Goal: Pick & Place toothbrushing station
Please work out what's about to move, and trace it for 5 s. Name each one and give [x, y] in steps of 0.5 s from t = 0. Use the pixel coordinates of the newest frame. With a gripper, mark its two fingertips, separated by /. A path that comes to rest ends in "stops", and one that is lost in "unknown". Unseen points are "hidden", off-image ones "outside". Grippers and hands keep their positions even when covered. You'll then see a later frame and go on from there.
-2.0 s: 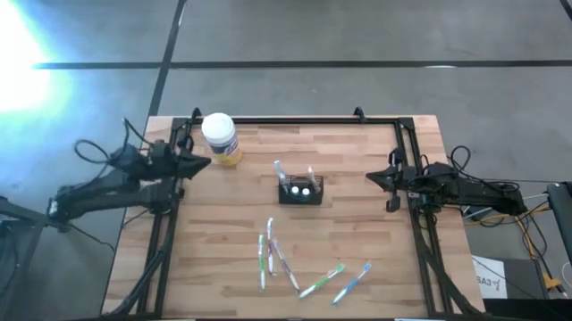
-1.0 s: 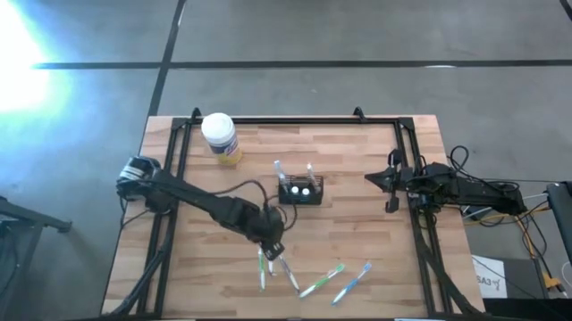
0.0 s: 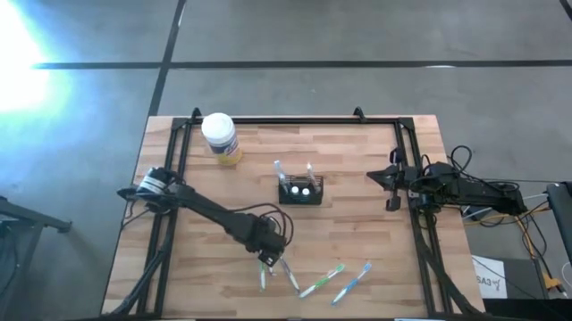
green and white toothbrush: [262, 262] [255, 257] [250, 247] [247, 219] [238, 195] [234, 190] [233, 195] [233, 197] [230, 193] [252, 191] [282, 190]
robot's left gripper: [254, 243]/[265, 253] [258, 246]/[262, 250] [258, 245]/[259, 245] [262, 216]/[262, 216] [240, 189]/[240, 189] [234, 188]/[234, 188] [234, 195]/[234, 195] [233, 198]/[233, 198] [230, 191]/[230, 191] [257, 191]/[257, 191] [285, 188]/[285, 188]

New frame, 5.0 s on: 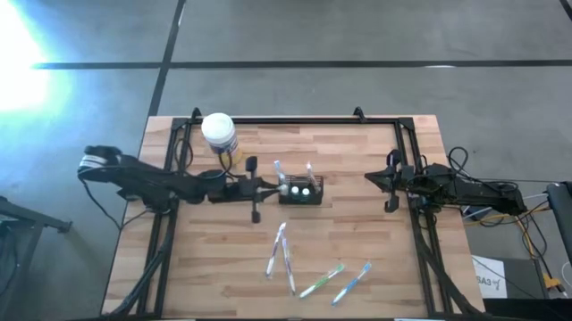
robot's left gripper: [285, 188]/[285, 188] [290, 183]/[290, 183] [291, 185]/[291, 185] [286, 185]/[286, 185] [285, 183]/[286, 188] [284, 178]/[288, 193] [281, 186]/[281, 202] [291, 226]/[291, 227] [318, 250]/[318, 254] [327, 272]/[332, 287] [320, 269]/[325, 283]

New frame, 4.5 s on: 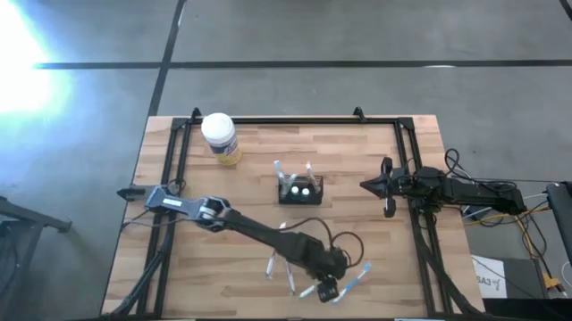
green and white toothbrush: [323, 281] [320, 278] [318, 276] [316, 273] [324, 265] [308, 247] [275, 221] [261, 203] [276, 199] [288, 194] [291, 191]
purple and white toothbrush: [289, 266] [288, 264] [288, 263] [288, 261] [282, 246] [280, 240] stops
robot's left gripper: [327, 272]/[332, 287] [320, 269]/[325, 283] [316, 267]/[320, 282] [315, 267]/[316, 273] [319, 267]/[319, 268] [317, 241]/[317, 242] [263, 213]/[263, 213] [254, 204]/[254, 204] [274, 202]/[274, 202] [281, 189]/[281, 189] [284, 188]/[284, 188]
robot's right gripper: [360, 185]/[360, 185] [360, 185]/[360, 185] [360, 185]/[360, 185] [360, 185]/[360, 185] [360, 185]/[360, 185] [359, 187]/[359, 187] [359, 187]/[359, 187] [361, 186]/[361, 186] [360, 186]/[360, 182] [331, 189]/[327, 177] [303, 193]/[298, 178]

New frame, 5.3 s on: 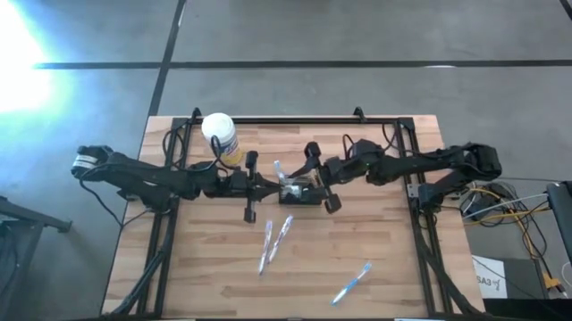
green and white toothbrush: [291, 191] [292, 190] [293, 191] [318, 192] [330, 194] [321, 191] [307, 188] [292, 184] [287, 184] stops
robot's left gripper: [284, 186]/[284, 186] [284, 185]/[284, 185] [283, 191]/[283, 194] [255, 190]/[254, 196] [231, 178]/[231, 178] [232, 184]/[232, 184] stops
robot's right gripper: [296, 193]/[290, 178] [286, 191]/[283, 183] [289, 189]/[289, 189] [318, 188]/[317, 188] [332, 191]/[332, 190] [320, 191]/[320, 190] [305, 183]/[305, 183] [288, 181]/[288, 180] [283, 177]/[283, 176] [281, 183]/[281, 182] [281, 186]/[282, 185]

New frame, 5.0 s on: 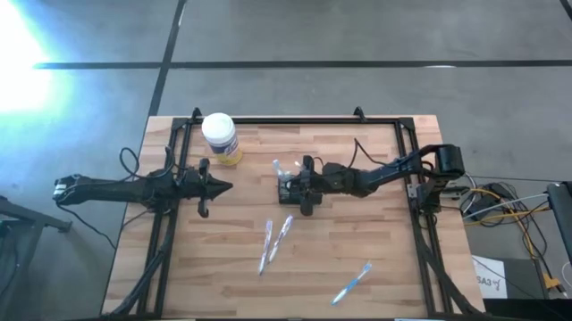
robot's left gripper: [234, 186]/[234, 187] [234, 187]/[234, 187] [234, 187]/[234, 187] [234, 187]/[234, 187] [234, 187]/[234, 188] [234, 187]/[234, 188] [239, 197]/[239, 197] [264, 210]/[264, 211] [279, 224]/[284, 234] stops
robot's right gripper: [281, 186]/[282, 185] [282, 189]/[283, 179] [293, 183]/[294, 172] [289, 193]/[289, 182] [303, 185]/[302, 173] [341, 184]/[341, 177] [357, 180]/[357, 180] stops

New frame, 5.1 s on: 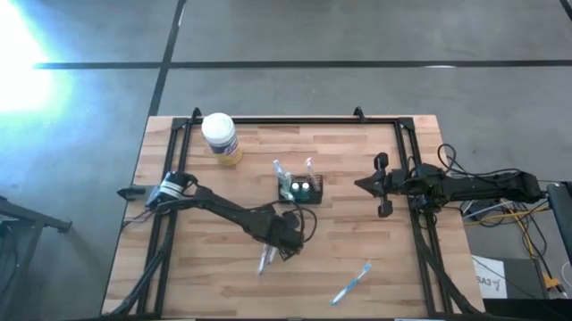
purple and white toothbrush: [265, 248] [280, 237] [277, 235] [256, 228] [265, 225] [274, 221] [277, 219] [278, 218] [277, 218] [267, 222] [248, 224]
purple and white toothbrush: [279, 239] [283, 235] [282, 231] [262, 220] [269, 220] [277, 218] [280, 217] [282, 215] [282, 215] [288, 216] [308, 203]
robot's left gripper: [281, 227]/[286, 236] [288, 236]/[288, 236] [284, 233]/[284, 234] [262, 220]/[262, 220] [270, 226]/[270, 226] [279, 219]/[279, 219] [281, 216]/[281, 216] [281, 215]/[281, 215] [282, 213]/[282, 213] [281, 216]/[282, 219] [256, 215]/[256, 217]
robot's right gripper: [355, 183]/[355, 183] [354, 183]/[354, 183] [354, 186]/[354, 186] [356, 193]/[356, 193] [355, 205]/[353, 201] [329, 214]/[324, 200] [298, 223]/[291, 207] [291, 222]/[286, 209] [285, 219]/[282, 213] [288, 217]/[288, 216] [317, 200]/[317, 200]

